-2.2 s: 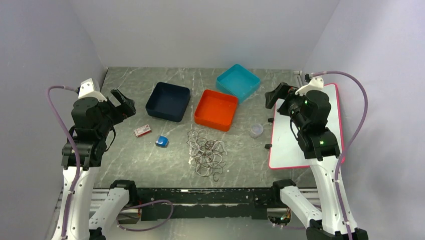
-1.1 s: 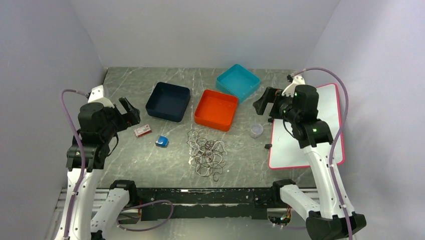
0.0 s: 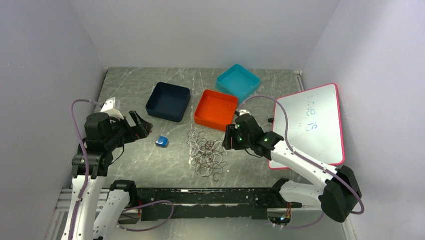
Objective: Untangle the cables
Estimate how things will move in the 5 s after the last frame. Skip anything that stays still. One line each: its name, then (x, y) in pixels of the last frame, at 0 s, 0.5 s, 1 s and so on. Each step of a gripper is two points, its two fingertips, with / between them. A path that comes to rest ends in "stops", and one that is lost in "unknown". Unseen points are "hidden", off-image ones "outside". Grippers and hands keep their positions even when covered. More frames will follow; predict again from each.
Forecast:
white cable: (206, 156) (206, 156) (206, 156) (206, 156) (208, 152) (211, 146) (215, 140) (207, 142) stops
thin brown cable: (207, 152) (207, 152) (207, 152) (207, 152) (209, 150) (213, 147) (220, 143) (211, 145) stops
thin black cable: (209, 159) (209, 159) (209, 159) (209, 159) (211, 158) (216, 155) (222, 152) (214, 151) (213, 149) (211, 150) (211, 152)
robot's left gripper: (134, 129)/(151, 124) (138, 125)/(154, 120) (139, 123)/(155, 118) (139, 124)/(154, 119) (139, 124)/(154, 119) (141, 124)/(156, 120) (153, 116)/(167, 116) (178, 121)/(190, 126) (188, 114)/(199, 122) (200, 118)/(210, 128) (207, 121)/(215, 130)
robot's right gripper: (223, 144)/(233, 143) (224, 142)/(234, 140) (221, 142)/(230, 140) (220, 145)/(227, 143) (222, 145)/(222, 145) (225, 131)/(225, 131) (219, 120)/(219, 120) (212, 124)/(213, 124) (212, 117)/(212, 117) (206, 120)/(206, 120) (203, 121)/(203, 121)

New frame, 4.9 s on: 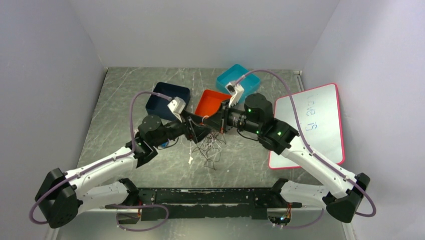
white cable: (207, 140) (208, 145) (213, 143) (217, 136) (214, 132) (212, 134) (213, 129) (215, 122) (224, 110) (245, 88) (258, 91)
thin brown cable: (210, 145) (210, 150) (211, 152) (209, 152) (210, 153) (208, 154) (206, 156) (205, 158) (204, 162) (202, 168) (196, 171)
thin black cable: (211, 152) (211, 156) (212, 159) (210, 158) (211, 161) (210, 161) (209, 162) (209, 164) (208, 167) (205, 173) (198, 175)
robot's left gripper: (206, 119)/(214, 129) (210, 135)/(214, 139) (203, 150)/(207, 153) (200, 156)/(205, 159) (195, 145)/(204, 150) (186, 129)/(198, 136) (206, 128)/(216, 136) (217, 136)/(224, 142) (230, 145)/(236, 150) (218, 162)/(224, 167) (210, 162)/(217, 167)
robot's right gripper: (204, 121)/(204, 121) (204, 119)/(204, 119) (211, 104)/(211, 104) (220, 88)/(220, 87) (222, 79)/(222, 79) (219, 80)/(219, 80) (220, 78)/(220, 78) (221, 70)/(221, 70) (236, 40)/(236, 40) (276, 13)/(276, 12) (283, 8)/(283, 8)

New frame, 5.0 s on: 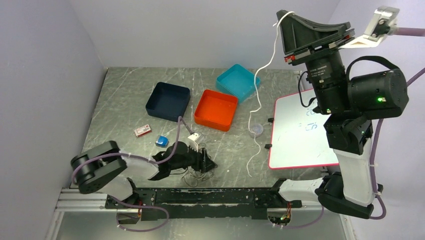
white cable: (259, 91) (226, 80) (214, 79) (224, 68) (228, 63) (226, 71) (221, 83) (213, 93) (208, 97) (210, 98) (213, 99)
thin brown cable: (195, 171) (192, 162) stops
robot's left gripper: (210, 161)/(217, 166) (199, 132)/(213, 136) (182, 107)/(199, 102) (174, 81)/(190, 69) (176, 75)/(193, 63) (174, 71)/(189, 59) (175, 70)/(191, 59) (169, 68)/(184, 57) (172, 68)/(187, 58) (170, 69)/(184, 59) (169, 69)/(183, 59)
robot's right gripper: (280, 10)/(280, 10) (243, 23)/(243, 23) (233, 19)/(233, 19) (237, 10)/(237, 10) outside (231, 27)/(231, 27) (223, 49)/(223, 49) (207, 61)/(207, 61) (211, 60)/(211, 60) (212, 73)/(212, 73) (229, 66)/(229, 66)

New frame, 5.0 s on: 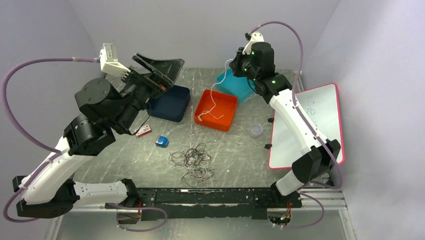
white cable: (213, 99) (214, 104) (216, 108) (216, 112) (213, 115) stops
robot's left gripper: (169, 70)/(183, 60) (169, 88)/(185, 78) (168, 113)/(186, 104) (172, 124)/(191, 117) (173, 133)/(192, 127) (175, 139)/(195, 134) (176, 144)/(196, 142) (171, 158)/(189, 156) (174, 159)/(191, 156) (175, 158)/(192, 155) (177, 152)/(194, 150)
robot's right gripper: (230, 64)/(230, 64) (238, 55)/(239, 55) (234, 72)/(234, 72) (225, 91)/(225, 91) (214, 106)/(216, 106) (214, 105)/(221, 104) (218, 120)/(225, 119) (218, 148)/(224, 146) (208, 151)/(214, 148) (204, 154)/(208, 151) (204, 143)/(204, 143)

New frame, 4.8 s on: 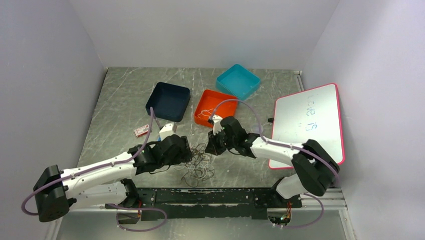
thin brown cable: (193, 160) (196, 153) (196, 151) (195, 151) (197, 150) (196, 150) (199, 146) (204, 133) (215, 117) (233, 105) (263, 99)
thin black cable: (197, 169) (197, 162) (195, 160) (195, 162) (196, 162) (196, 163) (197, 165) (198, 167) stops
robot's left gripper: (175, 157)/(192, 154) (181, 136)/(197, 139) (190, 126)/(206, 134) (195, 124)/(210, 133) (185, 126)/(200, 136) (194, 127)/(209, 137) (203, 130)/(215, 137) (204, 147)/(212, 152) (200, 154)/(208, 157) (197, 155)/(205, 158) (194, 156)/(203, 159)
robot's right gripper: (205, 151)/(205, 150) (203, 131)/(203, 131) (200, 122)/(200, 122) (200, 124)/(200, 124) (203, 122)/(203, 122) (199, 121)/(199, 121) (199, 117)/(199, 117) (204, 101)/(204, 101) (223, 73)/(223, 73) (258, 55)/(258, 55) (313, 46)/(313, 46)

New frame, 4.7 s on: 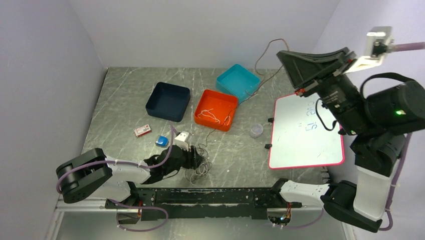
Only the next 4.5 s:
thin brown cable: (242, 99) (282, 99) (308, 94) (347, 89) (377, 85) (318, 89) (255, 104) (239, 97) (235, 69) (237, 49)
robot's left gripper: (195, 155)/(204, 158) (194, 156)/(202, 159) (193, 156)/(204, 159) (191, 156)/(203, 159) (189, 157)/(201, 160) (190, 144)/(205, 148) (192, 139)/(206, 146) (187, 138)/(201, 144) (182, 141)/(197, 145) (182, 143)/(196, 147)
robot's right gripper: (280, 50)/(280, 50) (338, 45)/(338, 45) (379, 41)/(379, 41) (416, 36)/(416, 36) outside (361, 38)/(361, 38) (271, 66)/(271, 66) (246, 58)/(246, 58) (244, 19)/(244, 19) outside

